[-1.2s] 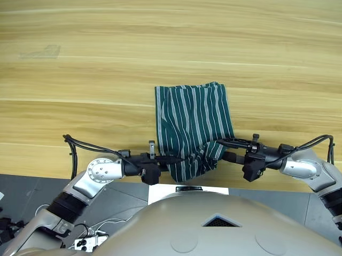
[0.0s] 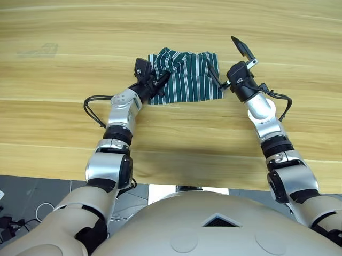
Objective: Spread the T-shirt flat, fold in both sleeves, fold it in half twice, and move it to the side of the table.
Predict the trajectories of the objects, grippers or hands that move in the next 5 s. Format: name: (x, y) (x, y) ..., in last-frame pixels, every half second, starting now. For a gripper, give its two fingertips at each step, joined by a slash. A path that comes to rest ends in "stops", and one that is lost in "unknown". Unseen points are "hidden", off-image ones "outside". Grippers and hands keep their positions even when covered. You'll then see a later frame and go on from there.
green striped T-shirt: (185, 77) (186, 79) (187, 81) (187, 82) (187, 92) (188, 102) (187, 102) (188, 100) (186, 98) (184, 96) (194, 92)
left gripper: (170, 72)/(167, 71) (160, 60)/(165, 61) (165, 66)/(174, 70) (183, 88)/(190, 94) (184, 98)/(190, 105) (184, 108)/(190, 116) (184, 108)/(190, 116) (185, 107)/(191, 114) (164, 85)/(172, 90) (143, 63)/(154, 66) (124, 49)/(137, 50)
right gripper: (231, 36)/(206, 59) (226, 30)/(202, 52) (228, 34)/(205, 57) (230, 43)/(208, 68) (222, 55)/(201, 79) (236, 79)/(215, 106) (228, 88)/(210, 108) (253, 51)/(228, 69) (230, 51)/(207, 73) (207, 51)/(185, 77) (212, 51)/(188, 76)

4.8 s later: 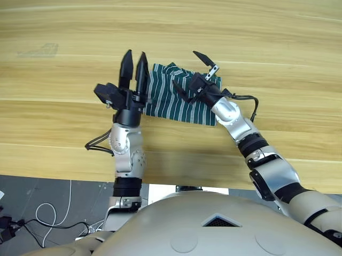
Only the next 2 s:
green striped T-shirt: (182, 95) (212, 87) (243, 78) (279, 77) (302, 79)
left gripper: (130, 50)/(143, 52) (115, 48)/(127, 48) (99, 46)/(110, 44) (81, 62)/(91, 58) (69, 79)/(78, 74)
right gripper: (193, 51)/(173, 80) (240, 50)/(212, 70) (288, 49)/(252, 60) (324, 57)/(294, 64) (341, 65)/(320, 73)

